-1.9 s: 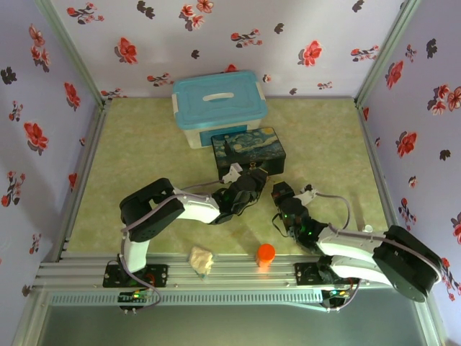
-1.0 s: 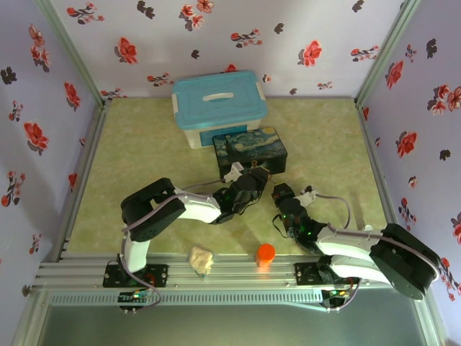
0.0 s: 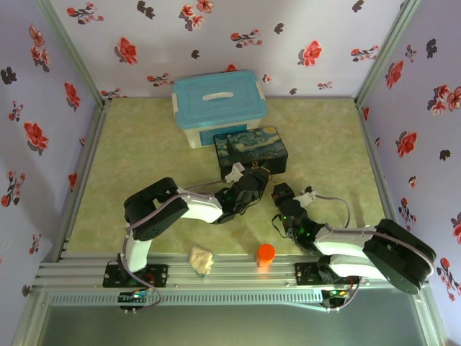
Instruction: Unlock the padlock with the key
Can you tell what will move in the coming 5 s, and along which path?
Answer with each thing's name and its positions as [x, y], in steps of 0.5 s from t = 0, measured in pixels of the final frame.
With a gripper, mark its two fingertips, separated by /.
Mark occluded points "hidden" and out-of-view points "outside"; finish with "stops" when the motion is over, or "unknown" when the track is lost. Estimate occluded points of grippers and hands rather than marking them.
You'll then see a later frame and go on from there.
Starry Night tin box: [251, 153] [253, 152] [254, 152] [255, 154] [255, 154] [255, 157] [254, 160] stops
robot's left gripper: [267, 173]/[268, 171] [270, 173]/[270, 171] [271, 173]/[272, 171] [272, 173]/[272, 171] [271, 174]/[272, 172] [268, 181]/[269, 179] [248, 198]/[254, 191] [236, 181]/[243, 175] [248, 179]/[254, 176] [254, 181]/[258, 179] [257, 179]/[259, 178]
robot's right gripper: [280, 182]/[280, 182] [282, 181]/[282, 181] [283, 181]/[283, 181] [284, 179]/[284, 179] [278, 178]/[278, 178] [283, 181]/[283, 181] [280, 191]/[280, 191] [273, 181]/[273, 181] [270, 175]/[270, 175] [267, 174]/[267, 174] [266, 174]/[266, 174]

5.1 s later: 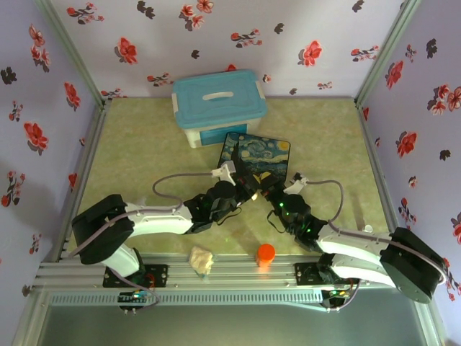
small key: [258, 177] [251, 176] [243, 175] [242, 174] [242, 173] [242, 173] [242, 173] [243, 173] [245, 173] [247, 172] [264, 185]
robot's left gripper: [258, 178]/[258, 178] [241, 170]/[241, 170] [239, 173]/[239, 173] [239, 176]/[239, 176] [240, 173]/[240, 173] [241, 173]/[241, 173] [240, 171]/[240, 171] [240, 171]/[240, 171] [240, 171]/[240, 171] [230, 169]/[238, 168] [232, 194]/[248, 195]
robot's right gripper: [266, 174]/[266, 174] [278, 168]/[282, 173] [267, 166]/[275, 173] [242, 172]/[242, 172] [242, 173]/[243, 173] [242, 174]/[242, 174] [243, 176]/[243, 176] [243, 175]/[243, 176] [245, 174]/[245, 174] [250, 174]/[250, 174] [269, 185]/[269, 185]

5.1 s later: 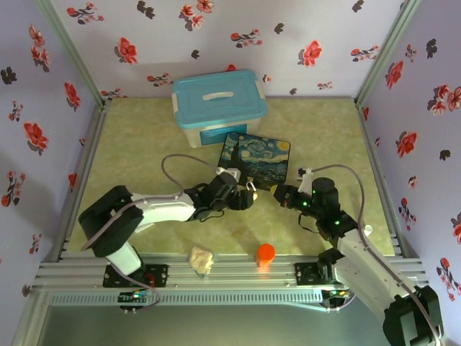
brass padlock: [252, 192] hidden hidden hidden [256, 186] [254, 181] [256, 176] [256, 172] stops
small key: [269, 188] [273, 195] [274, 200] [274, 203] [273, 200] [268, 190] [265, 182] [266, 182] [265, 181] stops
robot's left gripper: [235, 195]/[251, 196] [243, 192]/[257, 194] [248, 192]/[257, 192] [260, 190]/[262, 190] [259, 187]/[260, 186] [257, 185]/[258, 184] [259, 180]/[260, 179] [258, 174]/[259, 173] stops
robot's right gripper: [273, 188]/[273, 188] [278, 196]/[278, 196] [279, 200]/[279, 200] [279, 204]/[279, 204] [277, 200]/[277, 200] [271, 190]/[271, 190] [270, 184]/[270, 184] [270, 185]/[270, 185] [269, 182]/[269, 182] stops

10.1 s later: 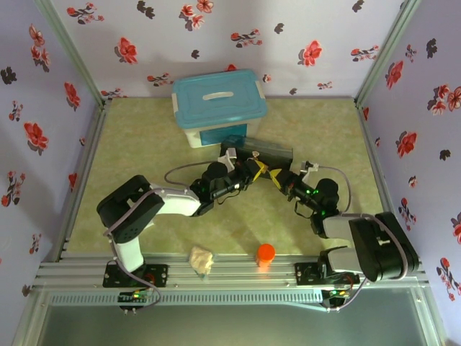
Starry Night tin box: [256, 159] [259, 160] [258, 157] [260, 158] [261, 156] [264, 157] [264, 160] [264, 162] stops
brass padlock: [261, 166] [264, 166] [261, 168] [263, 169] [263, 170] [263, 175] [258, 183] [257, 184] [256, 185] stops
small key: [269, 170] [270, 171] [267, 172] [268, 174] [268, 175] [268, 180] [264, 186] [262, 188] [260, 190] stops
robot's left gripper: [263, 167]/[264, 166] [265, 167]/[266, 166] [263, 170]/[264, 169] [265, 171]/[266, 170] [266, 172]/[266, 171] [267, 175]/[268, 174] [261, 187]/[261, 186] [258, 190]/[259, 188] [259, 188]/[259, 187] [257, 189]/[258, 188] [255, 186]/[256, 185]
robot's right gripper: [271, 172]/[271, 172] [274, 172]/[274, 172] [271, 173]/[271, 173] [270, 174]/[270, 174] [271, 174]/[271, 174] [272, 177]/[273, 178] [277, 179]/[280, 181] [268, 200]/[273, 198] [263, 200]/[268, 196] [261, 194]/[265, 191] [259, 191]/[260, 190]

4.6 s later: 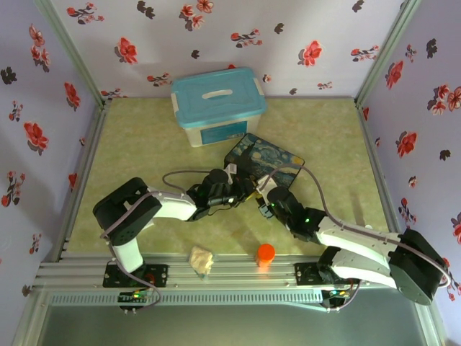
Starry Night tin box: [264, 164] [264, 165] [262, 165] [258, 166] [254, 165] [254, 165] [253, 166] [246, 168] [240, 169] stops
brass padlock: [254, 185] [253, 185] [254, 185] [250, 184] [247, 181] [247, 182] [247, 185] [242, 190] [238, 193] [239, 193] hidden
small key: [258, 192] [257, 190] [259, 190] [253, 192] [250, 189] [251, 190] [250, 192] [246, 196] [244, 199] [245, 198] hidden
robot's left gripper: [257, 189]/[258, 188] [254, 187]/[255, 186] [256, 185]/[256, 184] [252, 186]/[253, 185] [251, 183]/[252, 182] [250, 184]/[251, 183] [248, 188]/[249, 187] [245, 191]/[246, 190] [238, 197]/[240, 196] [227, 199]/[235, 197] [234, 197]/[245, 194]
robot's right gripper: [260, 195]/[265, 191] [261, 189]/[261, 189] [261, 190]/[265, 188] [256, 199]/[262, 195] [256, 189]/[262, 185] [254, 189]/[255, 188] [250, 195]/[252, 194] [258, 194]/[266, 192] [266, 194]/[273, 193] [267, 191]/[274, 191] [267, 189]/[275, 189]

